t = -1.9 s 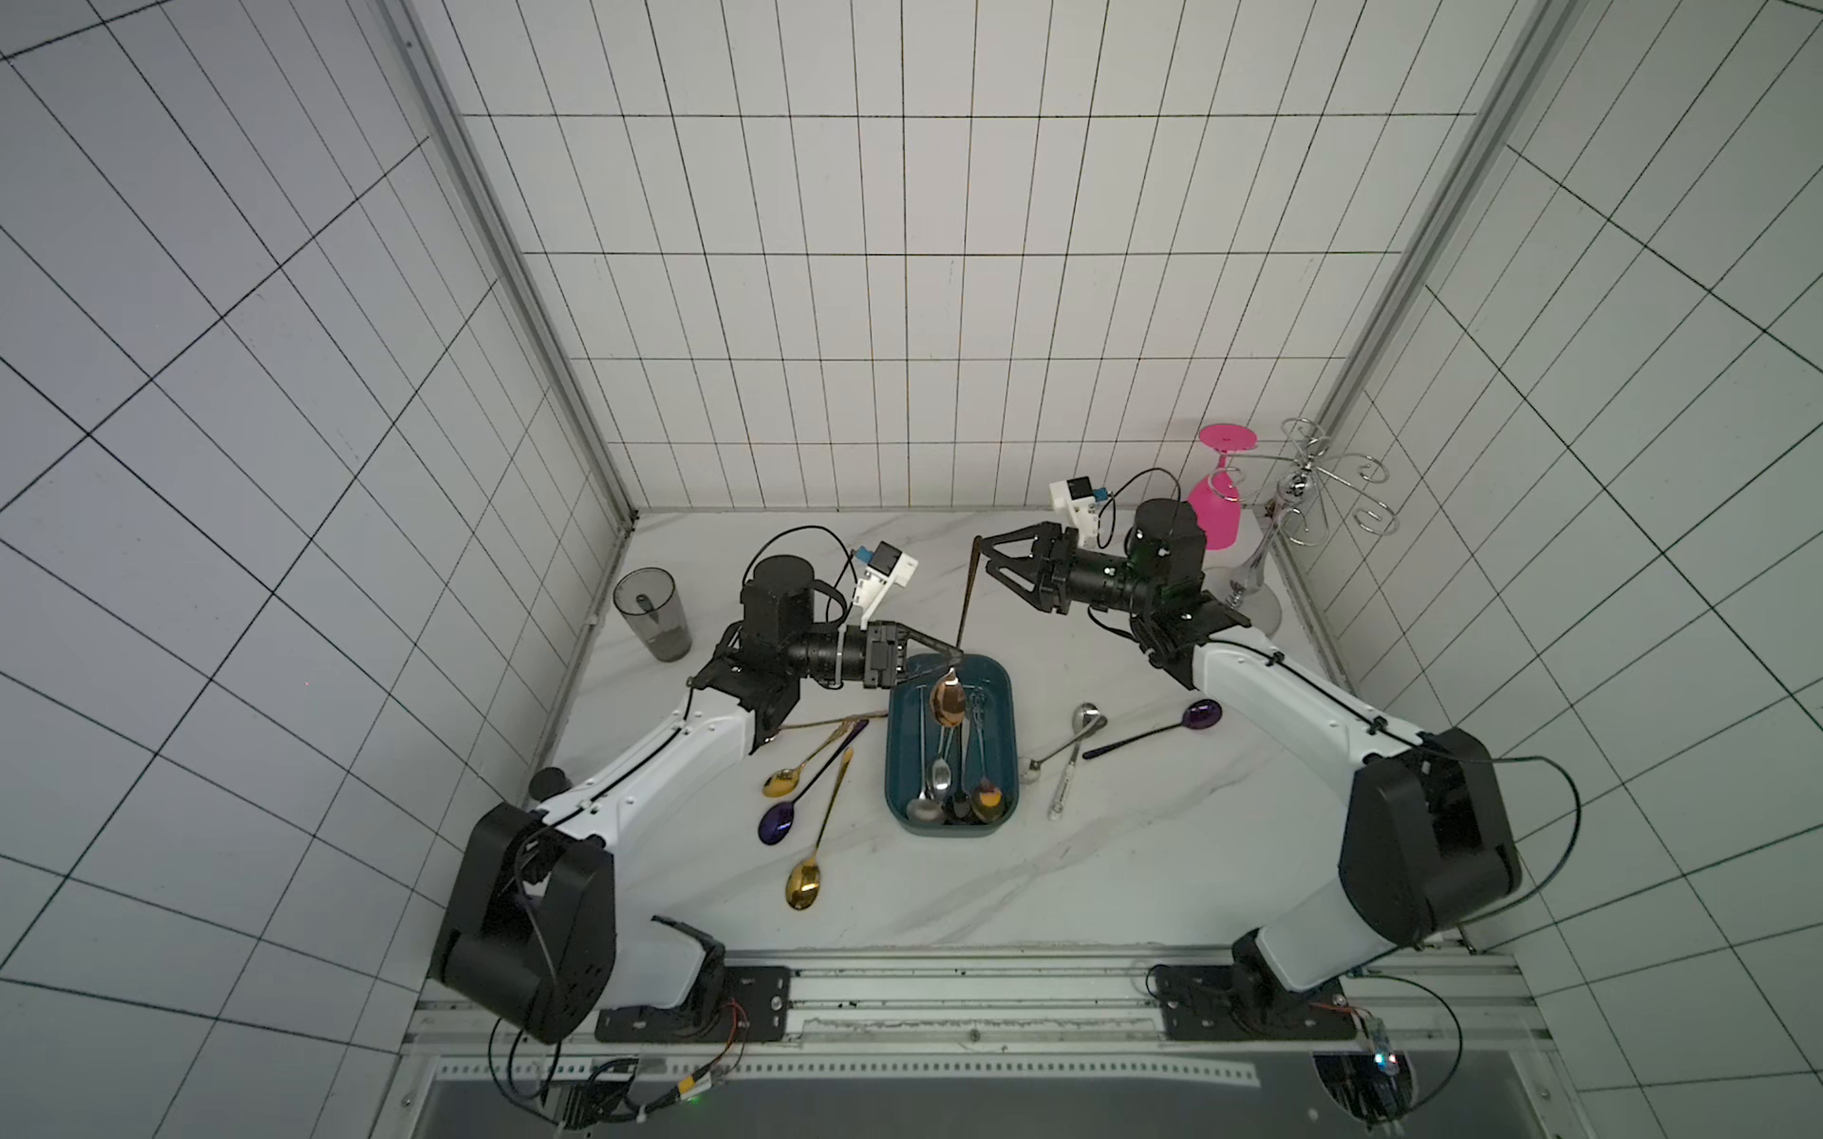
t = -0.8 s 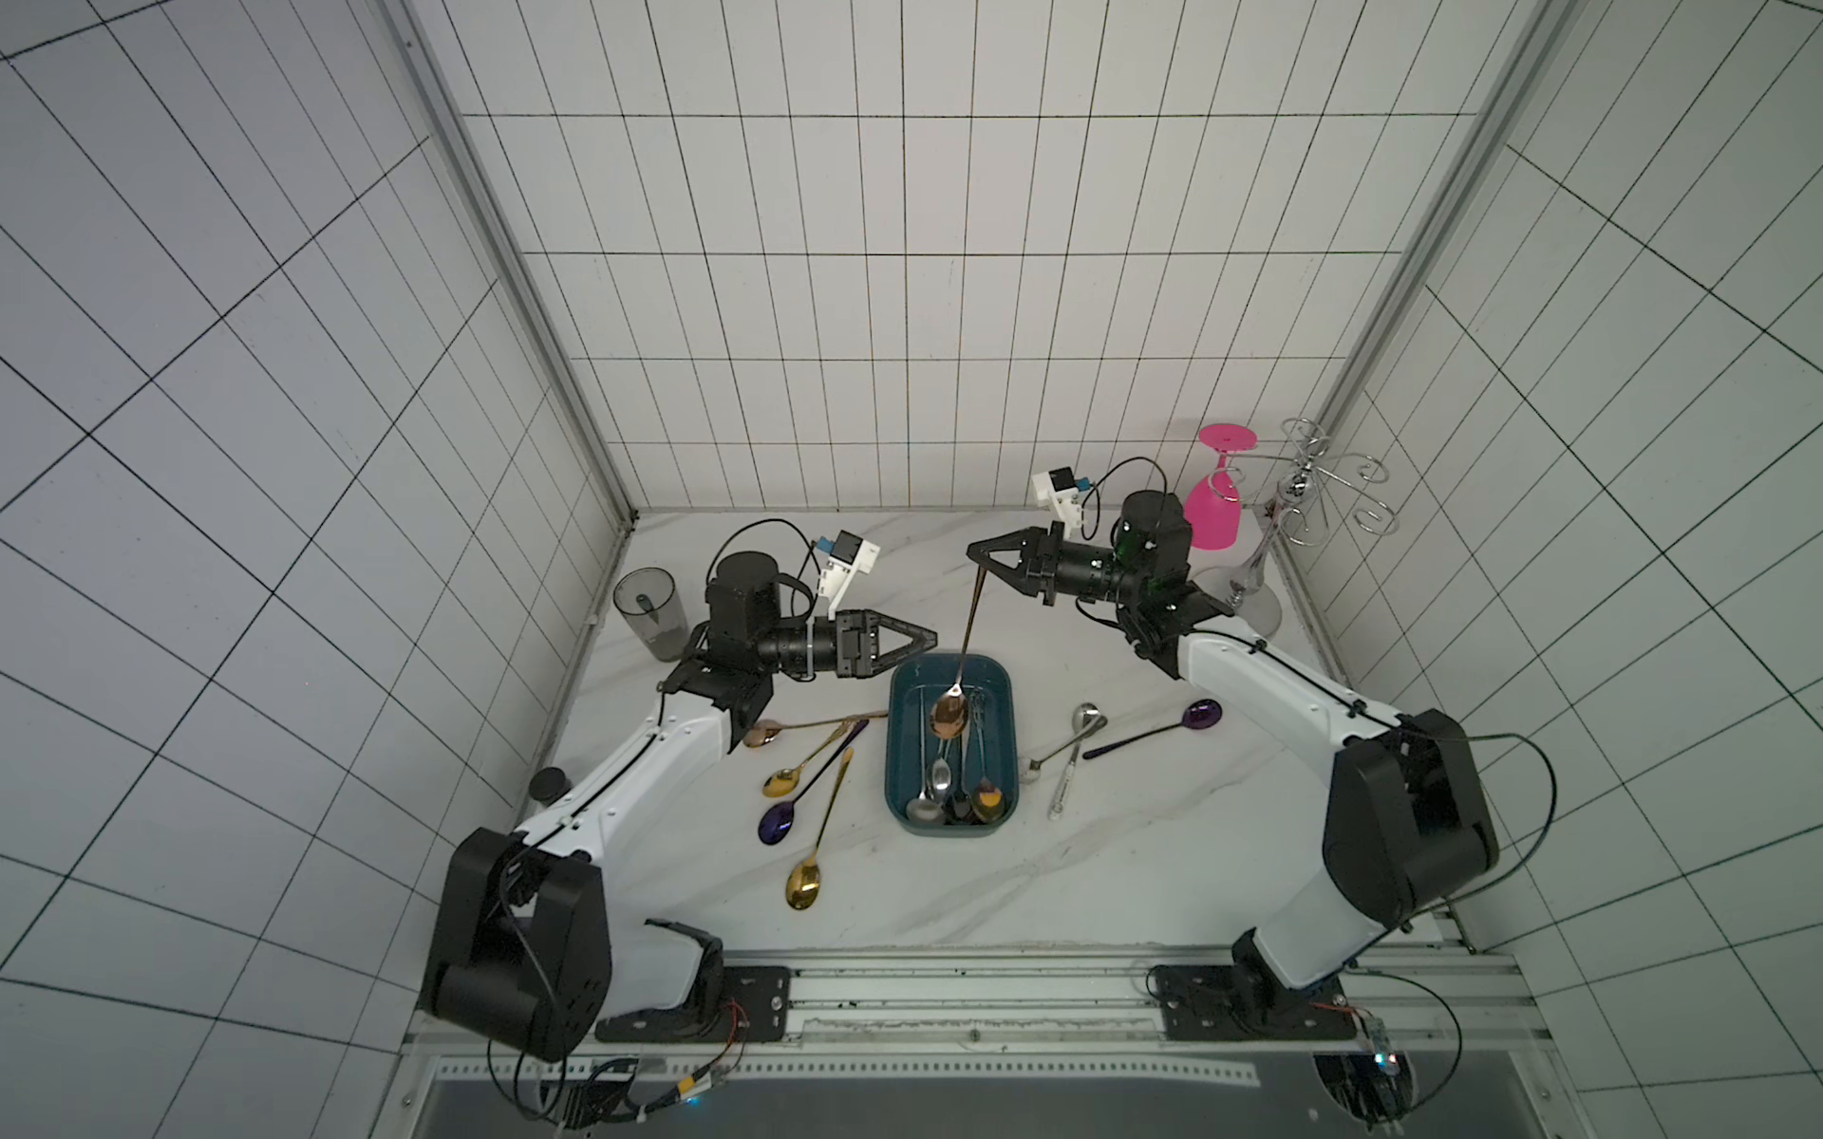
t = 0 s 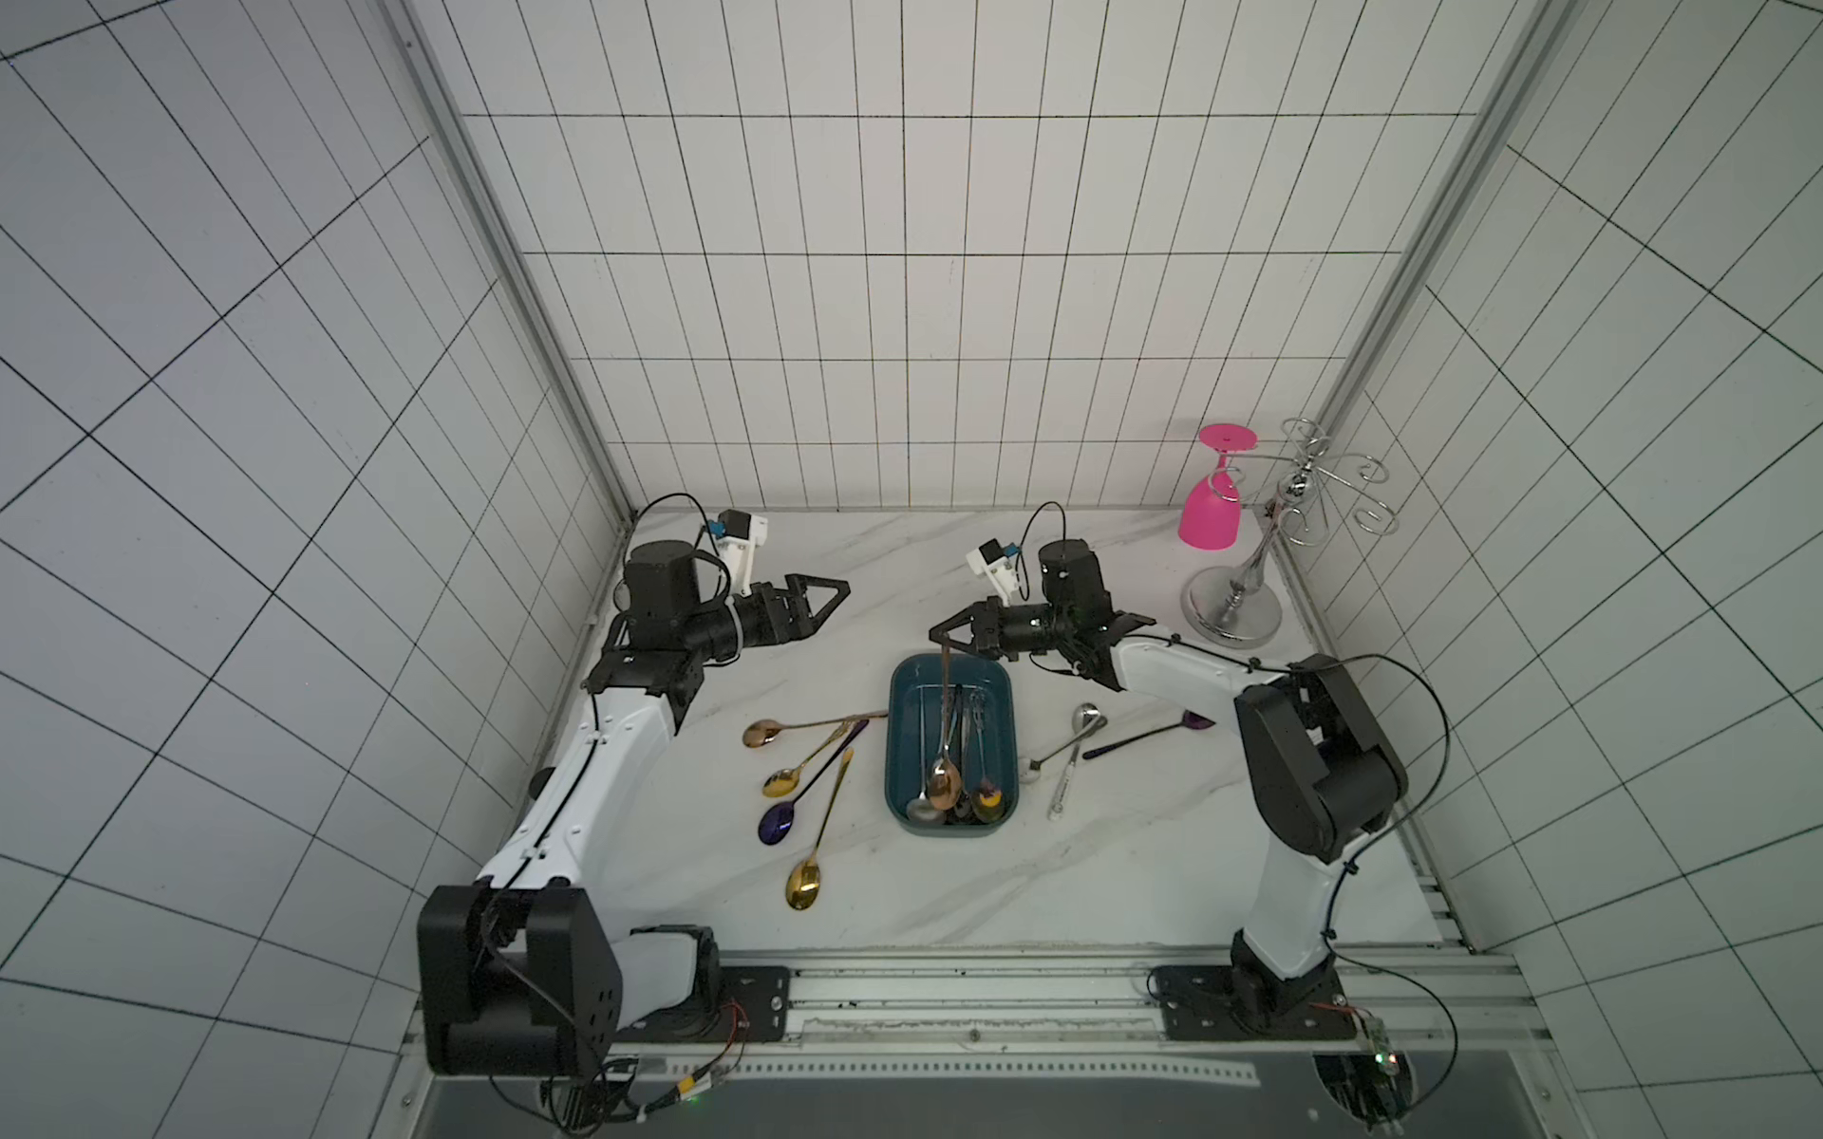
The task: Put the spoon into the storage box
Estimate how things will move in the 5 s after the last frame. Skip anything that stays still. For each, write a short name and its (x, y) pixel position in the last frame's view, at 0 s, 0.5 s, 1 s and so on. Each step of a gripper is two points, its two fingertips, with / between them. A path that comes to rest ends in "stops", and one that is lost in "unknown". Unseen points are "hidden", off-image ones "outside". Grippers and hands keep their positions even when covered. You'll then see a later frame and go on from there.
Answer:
copper spoon: (803, 726) (803, 726) (803, 726) (803, 726) (803, 726) (803, 726) (803, 726) (803, 726) (803, 732) (795, 700) (835, 637)
robot's left gripper: (806, 595)/(846, 587) (784, 598)/(833, 591) (782, 599)/(832, 595) (770, 610)/(827, 630) (773, 653)/(816, 699) (777, 678)/(804, 728) (783, 699)/(803, 740) (785, 715)/(798, 745) (789, 732)/(793, 742) (784, 713)/(785, 714) (820, 638)/(821, 639)
robot's right gripper: (929, 635)/(930, 635) (912, 654)/(914, 655) (919, 634)/(928, 637) (954, 608)/(970, 608) (1011, 605)/(1045, 601) (1083, 612)/(1137, 608) (1115, 625)/(1174, 624) (1119, 630)/(1179, 629) (1123, 633)/(1184, 632) (1124, 634)/(1184, 633) (1115, 630)/(1169, 631)

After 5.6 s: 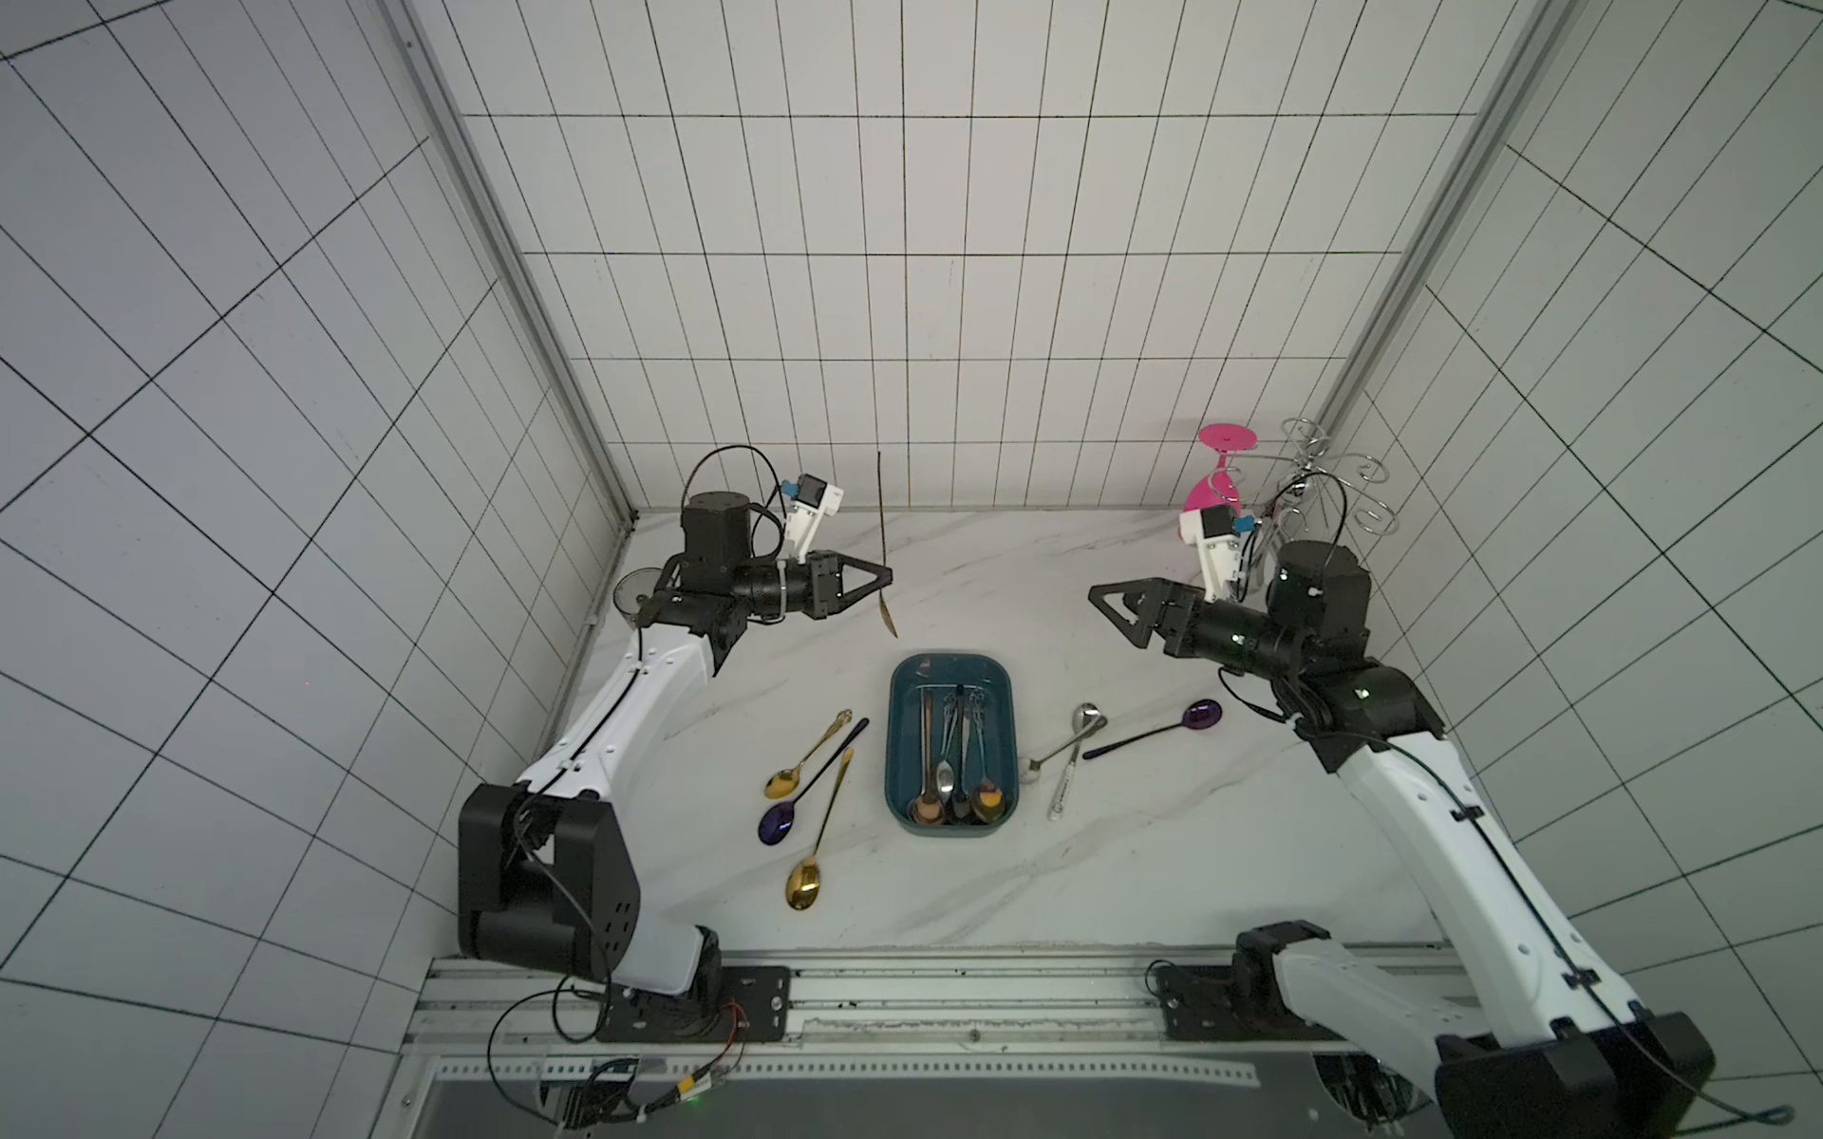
copper spoon: (883, 561) (917, 593) (951, 626) (986, 658) (986, 654) (986, 649) (971, 692) (951, 738) (932, 742) (929, 753) (926, 763)
robot's left gripper: (891, 575)/(892, 576) (970, 645)/(970, 645) (979, 664)/(979, 664) (986, 668)/(986, 668) (986, 669)/(986, 669) (983, 664)/(981, 666) (881, 611)/(896, 614) (797, 598)/(840, 595) (781, 599)/(831, 597) (777, 602)/(829, 601) (767, 612)/(824, 617)
robot's right gripper: (1091, 592)/(1123, 597) (1038, 568)/(1046, 573) (1025, 545)/(1017, 542) (1009, 549)/(996, 544) (1003, 555)/(998, 552) (1002, 552)/(1001, 552) (980, 601)/(980, 600) (932, 668)/(933, 667) (916, 659)/(917, 658) (901, 663)/(907, 654) (918, 645)/(931, 626)

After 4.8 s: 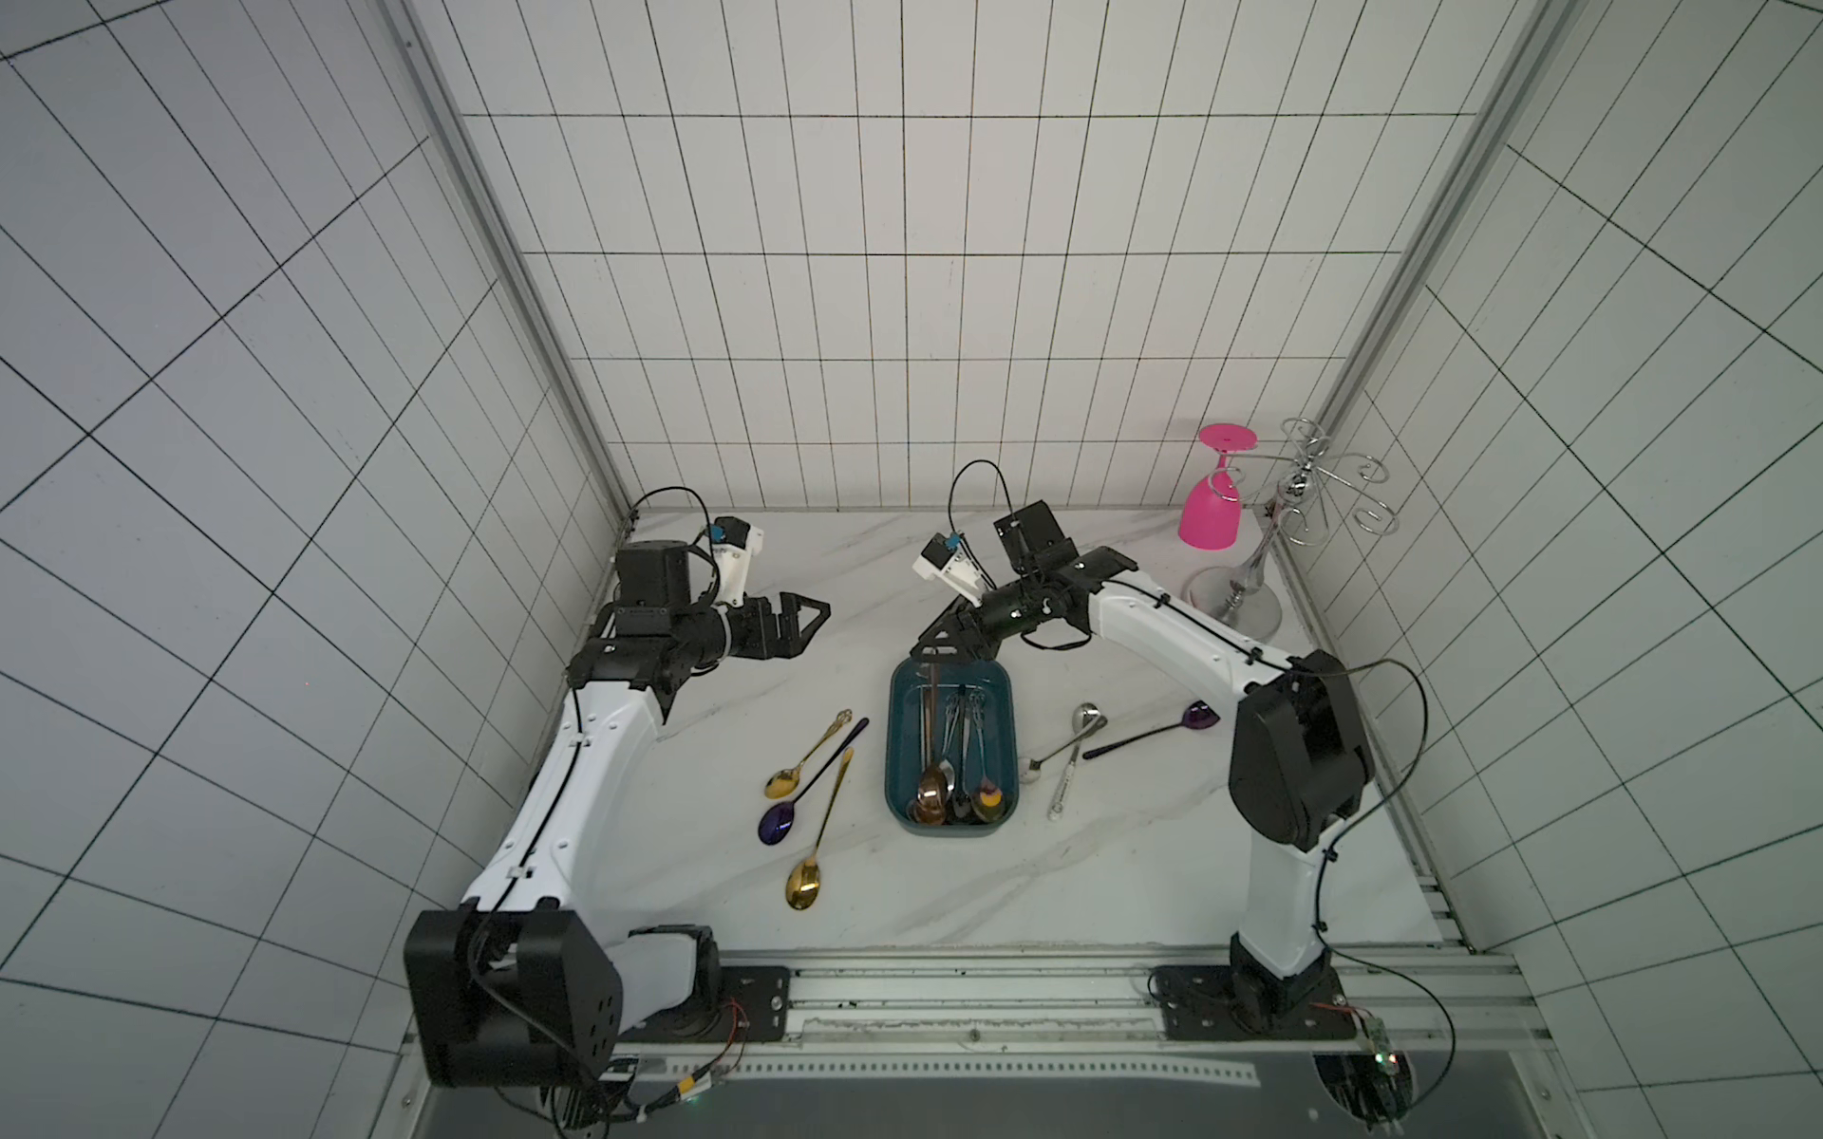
short gold spoon: (803, 757) (803, 757) (803, 757) (803, 757) (803, 757) (803, 757) (806, 753) (820, 733) (857, 724) (894, 715) (903, 732)
robot's left gripper: (772, 607)/(827, 610) (770, 628)/(829, 642) (766, 686)/(821, 712) (780, 726)/(820, 749) (794, 733)/(819, 749) (801, 750)/(818, 760) (812, 753)/(813, 753) (820, 721)/(821, 721) (858, 702)/(858, 702) (898, 708)/(898, 708) (927, 729)/(928, 729)
robot's right gripper: (911, 656)/(920, 642) (929, 645)/(949, 622) (977, 622)/(1014, 598) (1050, 618)/(1107, 599) (1095, 640)/(1164, 623) (1113, 657)/(1184, 641) (1115, 659)/(1187, 642) (1117, 663)/(1189, 646) (1121, 668)/(1195, 659) (1139, 669)/(1215, 681) (1139, 683)/(1212, 701)

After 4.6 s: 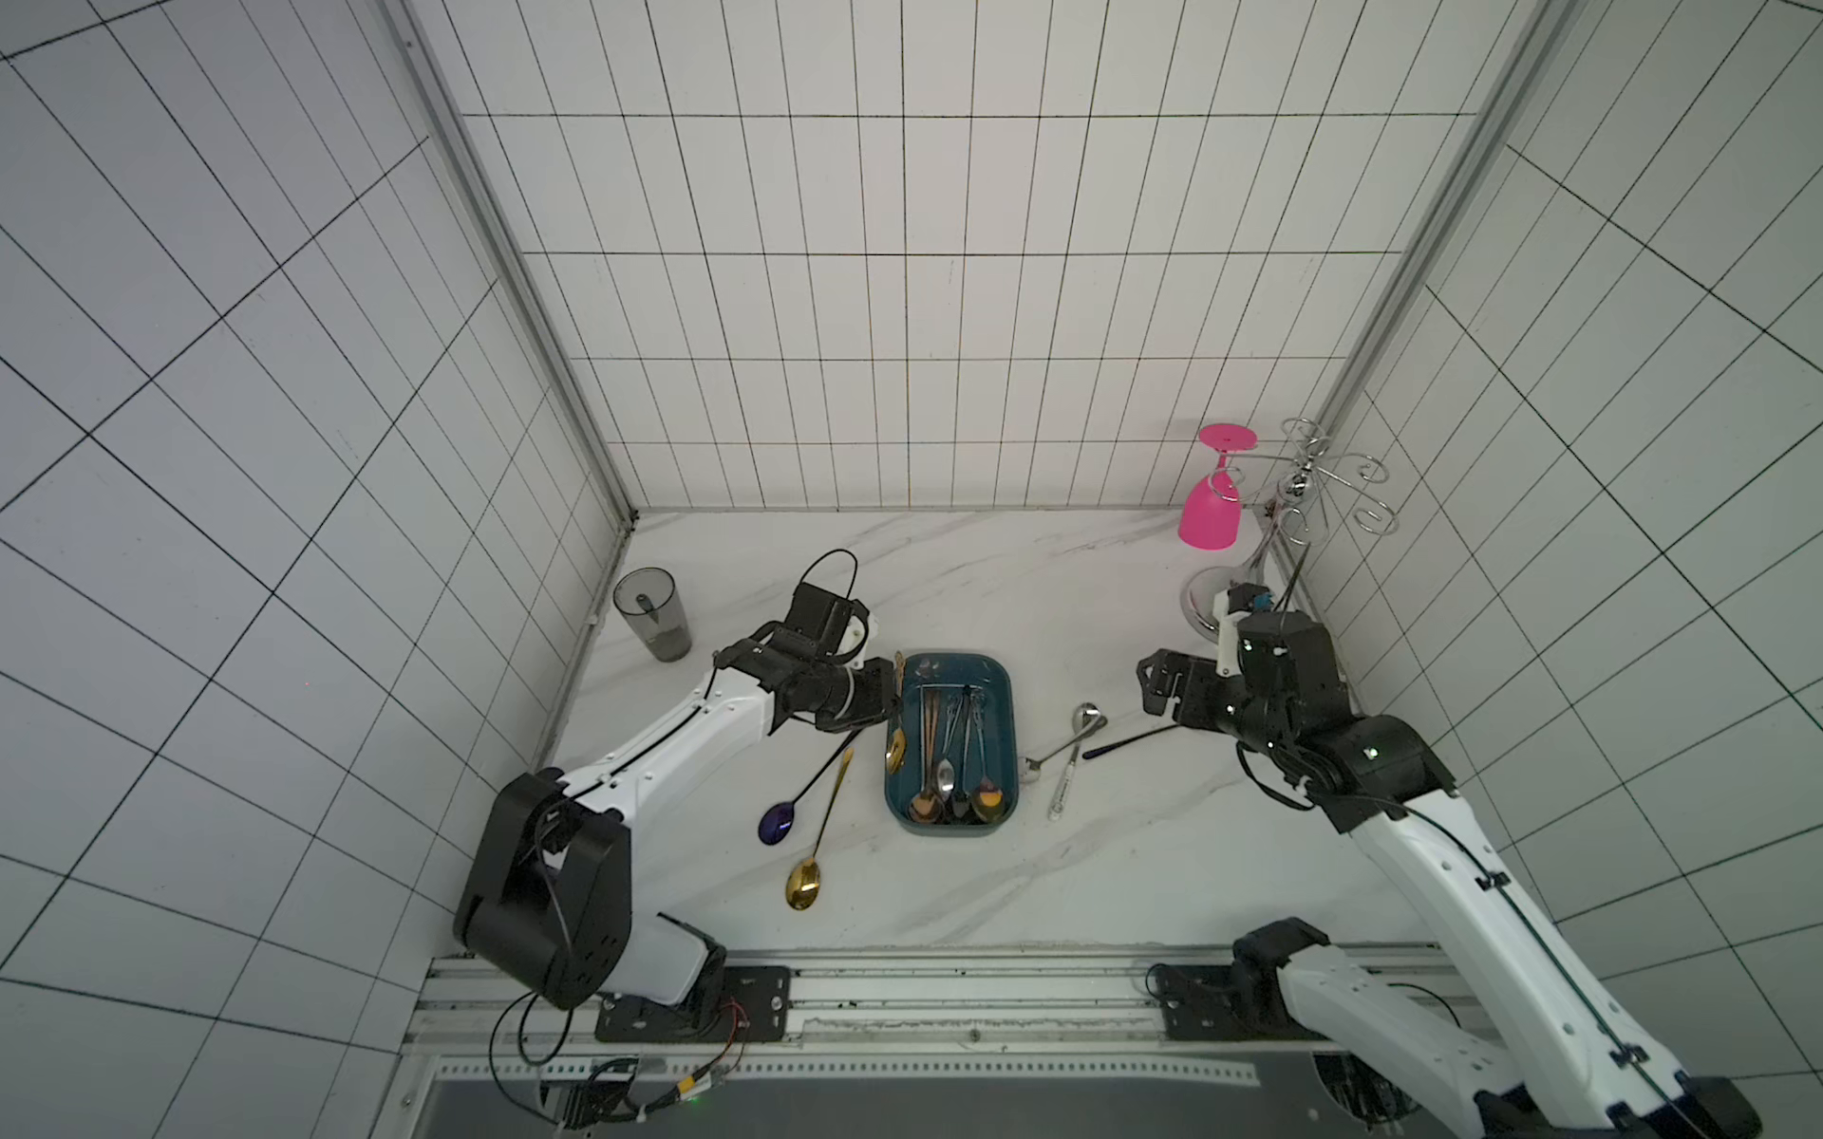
robot's left gripper: (902, 708)/(903, 708) (924, 730)/(924, 730) (903, 716)/(933, 712) (860, 670)/(907, 668) (786, 638)/(846, 633) (761, 632)/(821, 624) stops
robot's right gripper: (1141, 667)/(1216, 682) (1140, 685)/(1213, 704) (1123, 704)/(1192, 728) (1100, 706)/(1150, 737) (1081, 726)/(1127, 753) (1082, 720)/(1110, 736) (1048, 717)/(1061, 727) (1041, 714)/(1059, 728) (1045, 722)/(1062, 736) (1044, 730)/(1062, 745) (1045, 738)/(1063, 753)

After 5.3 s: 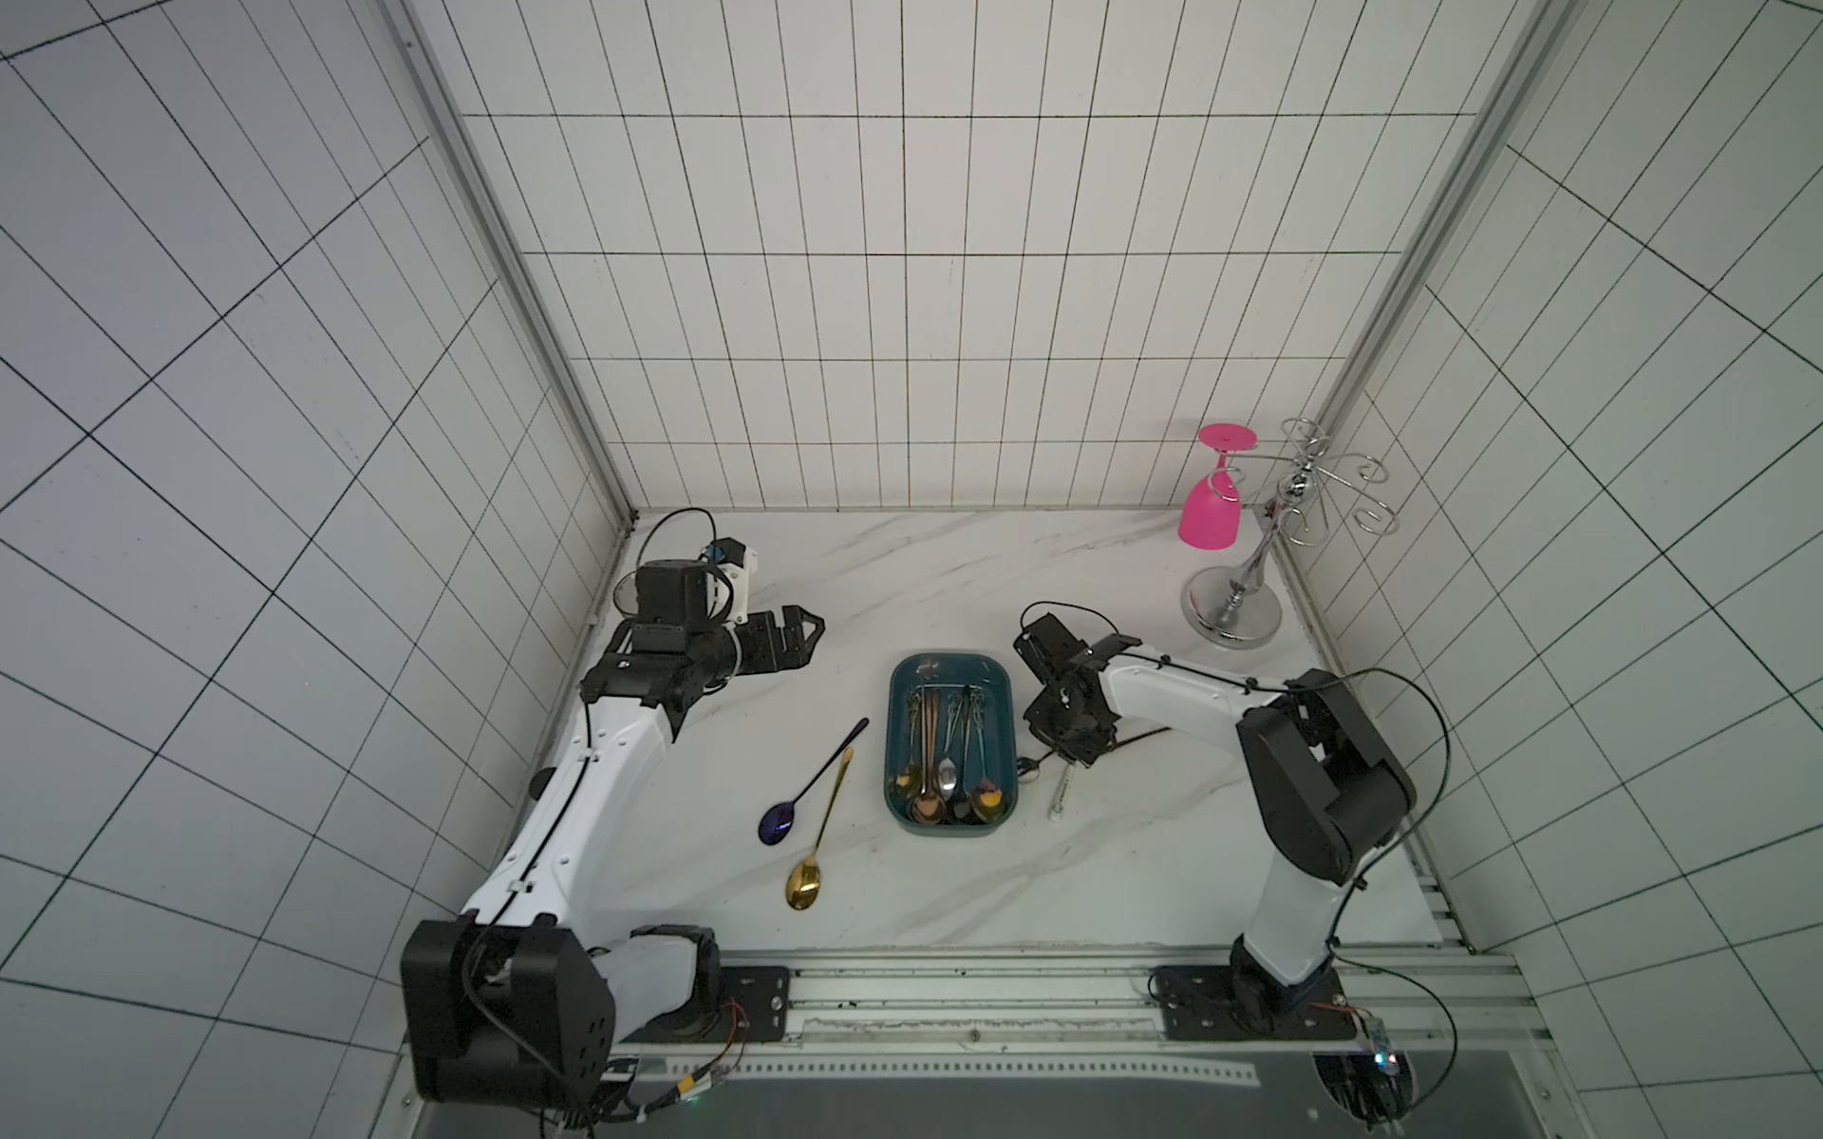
dark silver spoon: (1060, 746) (1060, 742) (1050, 728) (1010, 720) (971, 712) (941, 740) (934, 763) stops
robot's left gripper: (761, 632)/(821, 625) (760, 632)/(820, 625) (758, 632)/(819, 624) (750, 632)/(811, 622) (748, 631)/(808, 621) (747, 631)/(808, 622) (747, 643)/(809, 641) (767, 710)/(823, 743) (768, 759)/(816, 801) (781, 771)/(813, 796) (789, 788)/(810, 805)
robot's right gripper: (1052, 742)/(1064, 751) (1061, 743)/(1062, 744) (1069, 718)/(1071, 719) (1068, 691)/(1069, 691) (969, 701)/(971, 701) (935, 708)/(936, 709) (933, 709)/(954, 711) (991, 674)/(1037, 675) (1076, 658)/(1147, 658) (1122, 667)/(1202, 668) (1138, 674)/(1222, 670)

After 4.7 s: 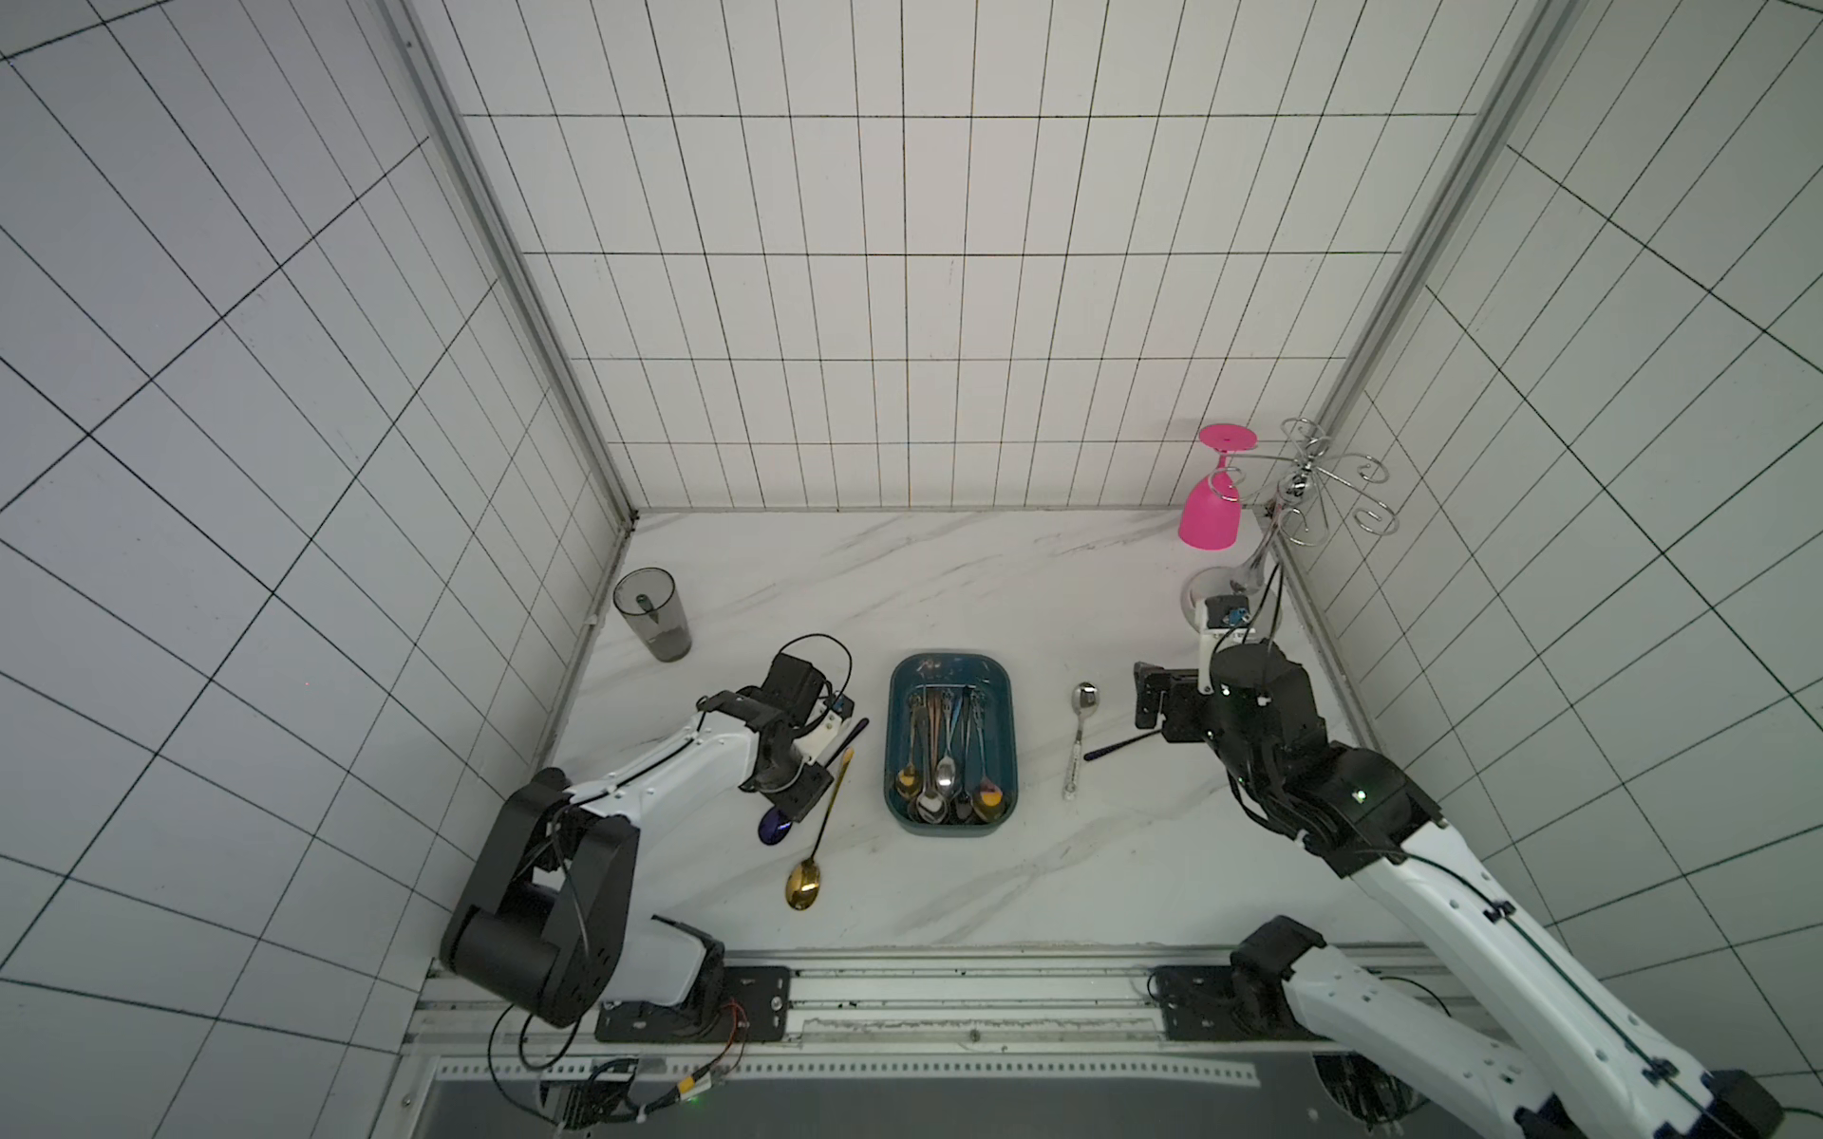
blue-purple spoon: (806, 789) (806, 789) (803, 783) (806, 700) (853, 683) (900, 666) (940, 656) (943, 664) (943, 671) (952, 697) (968, 749)
robot's left gripper: (785, 779)/(814, 803) (796, 793)/(808, 803) (799, 790)/(799, 791) (804, 699)/(805, 699) (866, 636)/(866, 636) (922, 652)/(922, 652) (940, 668)/(940, 668) (946, 673)/(946, 673) (947, 678)/(947, 678) (902, 647)/(912, 649) (826, 624)/(855, 624)
robot's right gripper: (1138, 669)/(1222, 667) (1143, 674)/(1228, 671) (1148, 672)/(1234, 669) (1148, 671)/(1233, 669) (1117, 654)/(1197, 651) (1052, 628)/(1108, 627) (1020, 549)/(1034, 571) (988, 552)/(993, 572) (961, 572)/(961, 573) (968, 593)/(968, 594) (963, 650)/(965, 651)

